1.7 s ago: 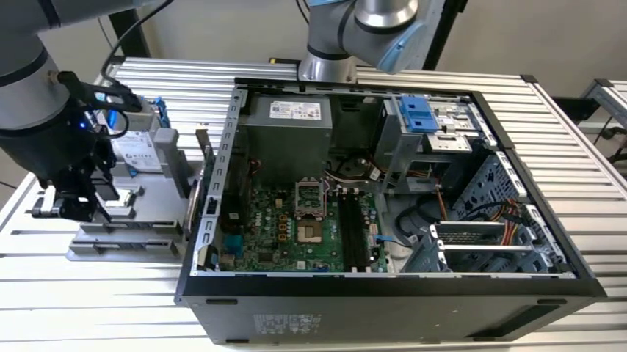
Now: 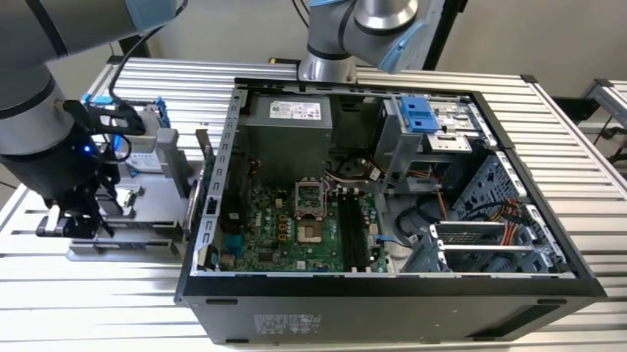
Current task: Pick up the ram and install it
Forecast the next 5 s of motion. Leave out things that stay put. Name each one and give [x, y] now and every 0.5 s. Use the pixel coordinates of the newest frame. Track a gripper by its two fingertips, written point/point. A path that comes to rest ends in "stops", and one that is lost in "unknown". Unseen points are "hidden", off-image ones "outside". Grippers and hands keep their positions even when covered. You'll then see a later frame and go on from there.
gripper: [116, 193]/[92, 248] [118, 196]/[95, 251] [120, 200]/[97, 255] [122, 203]/[100, 258] [124, 207]/[103, 261] [126, 210]/[105, 264] [127, 212]/[106, 266] stops

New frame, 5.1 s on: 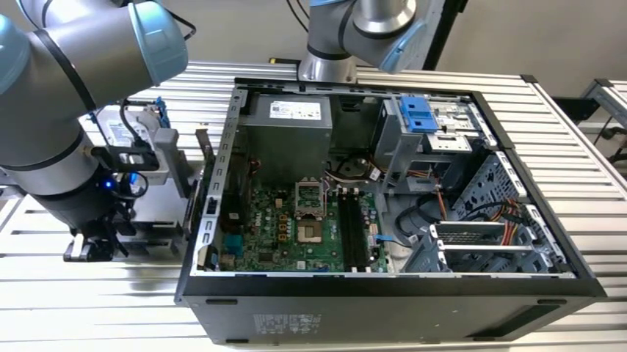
gripper: [129, 216]/[108, 269] [122, 245]/[122, 245] [122, 245]/[122, 245] [122, 245]/[122, 245] [122, 245]/[122, 245] [122, 245]/[122, 245] [122, 245]/[122, 245] [121, 244]/[121, 244] [120, 242]/[120, 242] stops

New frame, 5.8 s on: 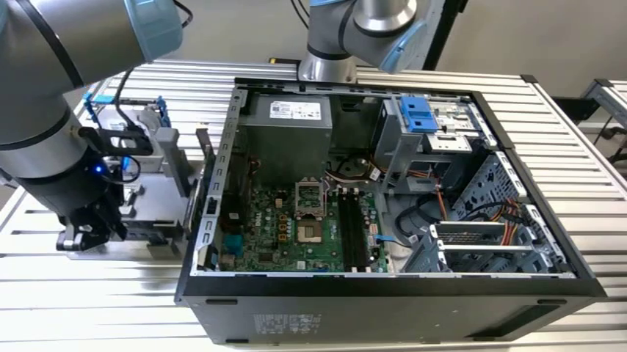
RAM stick: [116, 236] [114, 234] [112, 232] [111, 230] [109, 228] [108, 226] [106, 224] [105, 223] stops
gripper: [116, 236]/[116, 236] [114, 234]/[114, 234] [113, 232]/[113, 232] [111, 230]/[111, 230] [110, 228]/[110, 228] [109, 226]/[109, 226] [108, 225]/[108, 225] [107, 223]/[107, 223] stops

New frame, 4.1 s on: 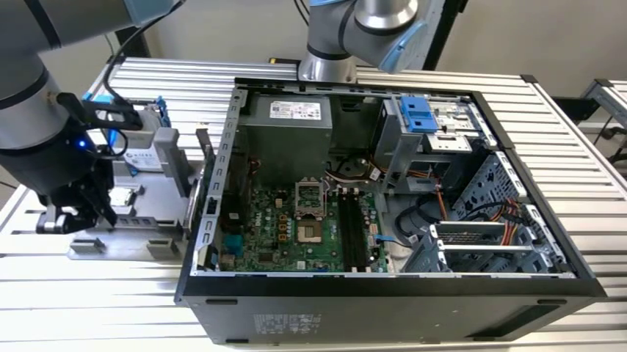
RAM stick: [104, 222] [103, 220] [103, 219] [102, 218] [101, 217] [100, 215] [99, 214] [97, 212] [96, 210] stops
gripper: [106, 221]/[106, 221] [105, 220]/[105, 220] [104, 219]/[104, 219] [103, 218]/[103, 218] [102, 216]/[102, 216] [101, 215]/[101, 215] [100, 213]/[100, 213] [99, 211]/[99, 211] [97, 210]/[97, 210] stops

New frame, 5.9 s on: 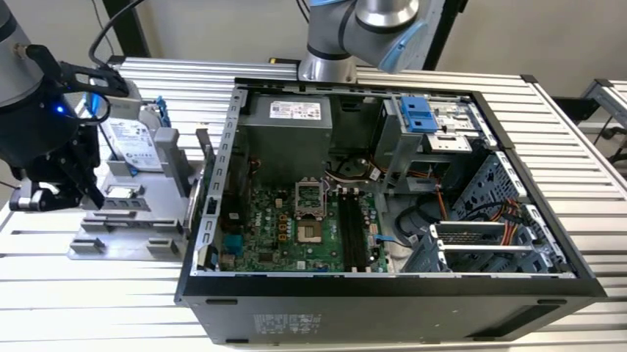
RAM stick: [91, 203] [89, 200] [88, 198] [86, 195] [85, 191] [83, 188] [81, 185] [79, 182] [76, 178] [74, 174] [70, 170]
gripper: [93, 203]/[93, 203] [91, 200]/[91, 200] [89, 197]/[89, 197] [85, 193]/[85, 193] [83, 189]/[83, 189] [81, 186]/[81, 186] [79, 184]/[79, 184] [77, 181]/[77, 181] [75, 177]/[75, 177] [72, 173]/[72, 173] [68, 168]/[68, 168]

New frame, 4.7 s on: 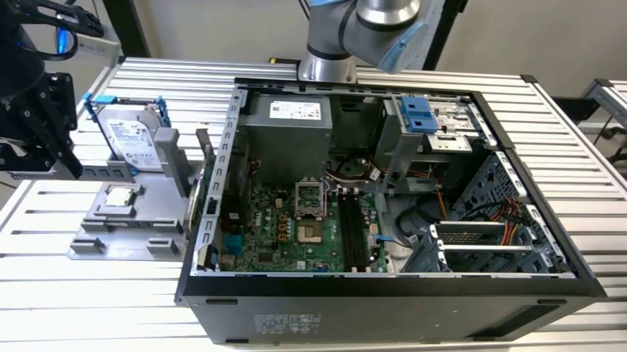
RAM stick: [72, 173] [68, 168] [66, 164] [66, 162] [73, 161] [83, 161] [92, 161] [103, 161] [113, 162] [122, 162] [132, 162]
gripper: [71, 171]/[71, 171] [67, 166]/[67, 166] [63, 160]/[63, 160] [63, 160]/[63, 160] [72, 160]/[72, 160] [83, 160]/[83, 160] [94, 160]/[94, 160] [105, 161]/[105, 161] [116, 161]/[116, 161] [126, 161]/[126, 161] [136, 161]/[136, 161]

